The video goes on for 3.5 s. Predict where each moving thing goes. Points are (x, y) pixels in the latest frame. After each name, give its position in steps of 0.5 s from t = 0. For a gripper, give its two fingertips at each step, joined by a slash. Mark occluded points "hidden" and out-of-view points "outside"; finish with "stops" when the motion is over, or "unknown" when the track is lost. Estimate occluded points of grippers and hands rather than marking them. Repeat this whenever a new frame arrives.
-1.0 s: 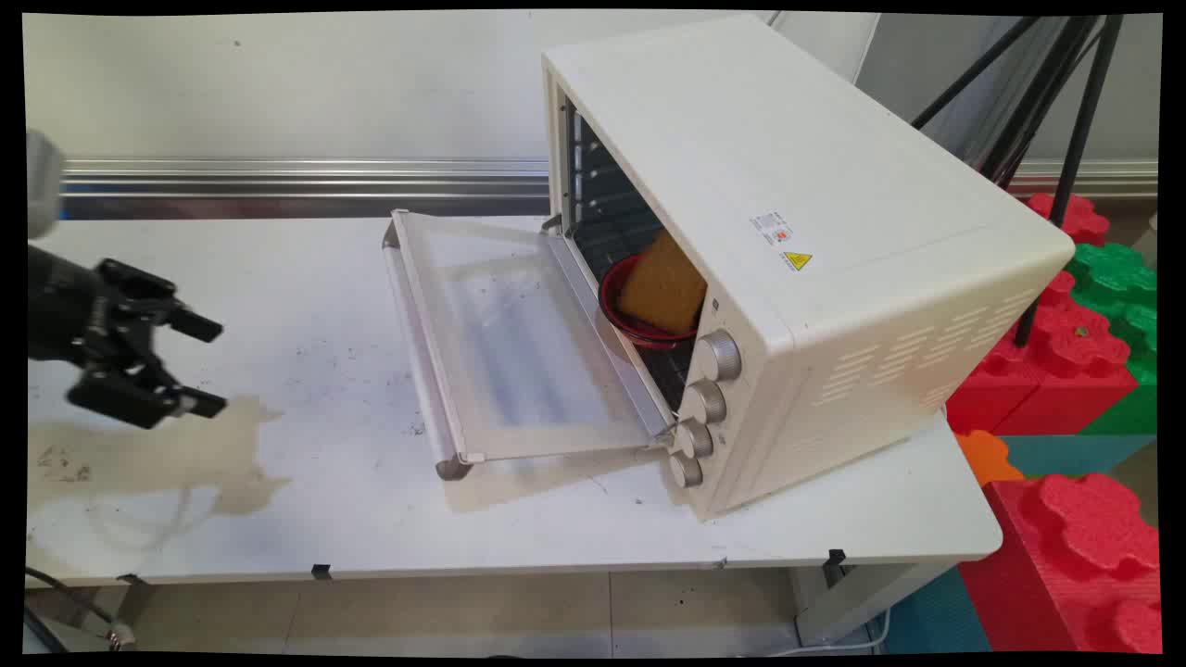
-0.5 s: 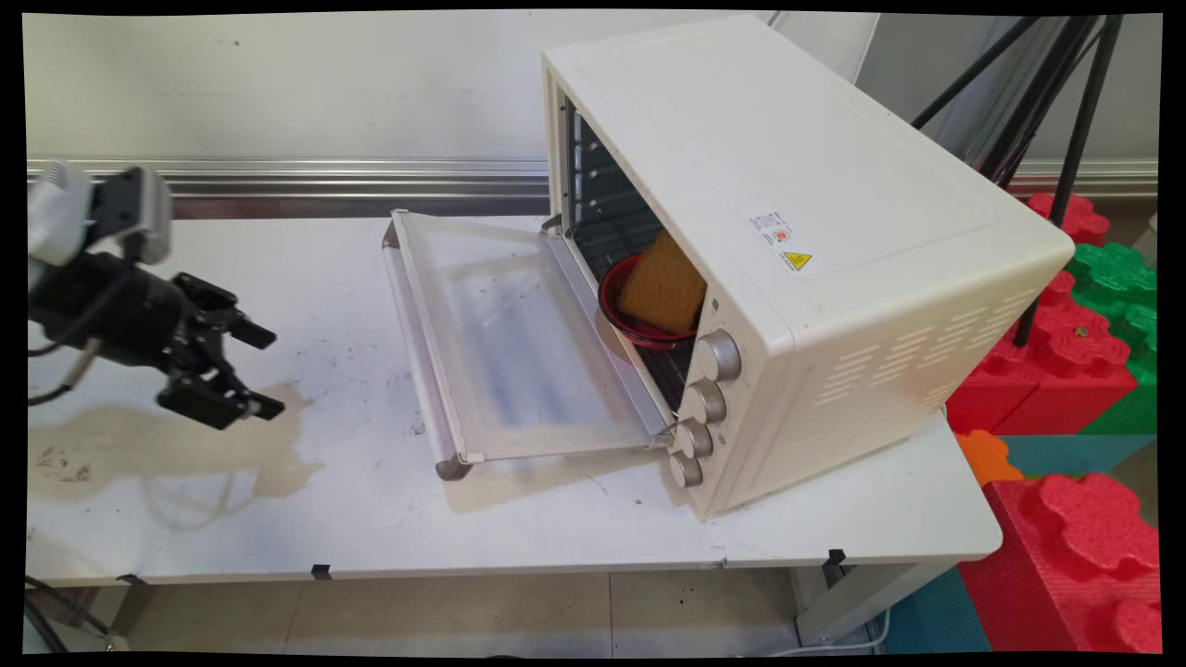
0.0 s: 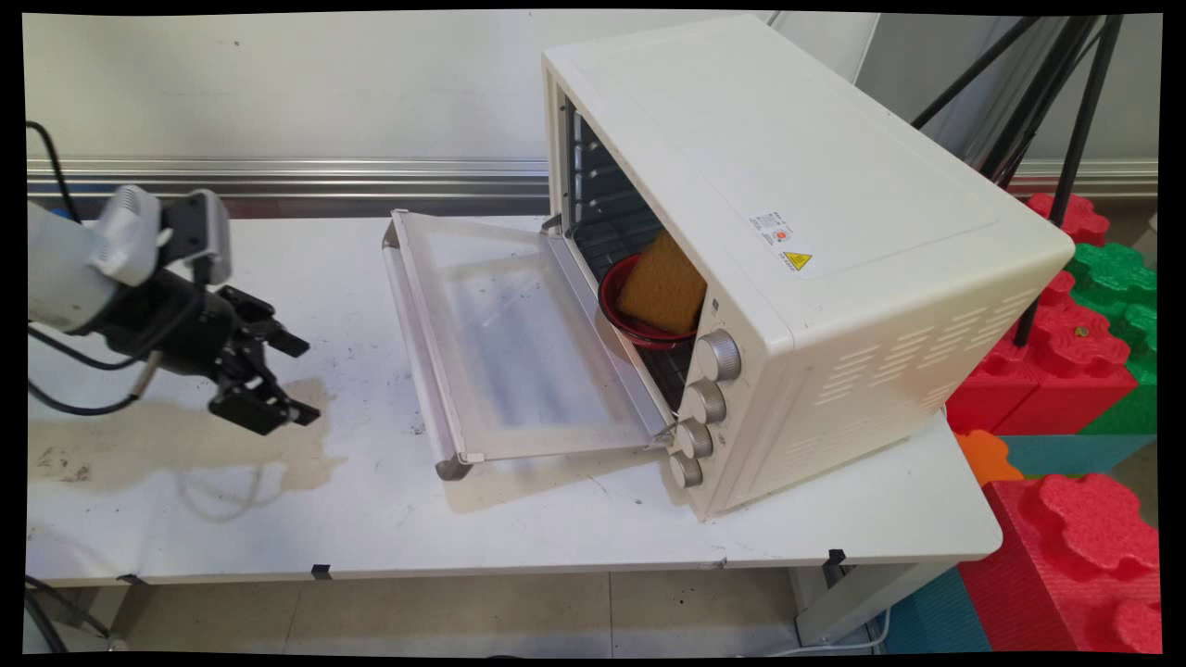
glass toaster oven door: (515, 339) (515, 339) (515, 339) (515, 339) (518, 330) (526, 314) (546, 292) (567, 272)
black robot gripper: (306, 348)/(315, 417) (340, 356)/(352, 420) (373, 362)/(383, 406) (406, 367)/(411, 387) (436, 365)/(437, 374) (465, 334)/(467, 343) (498, 290)/(498, 300) (513, 261)/(515, 272)

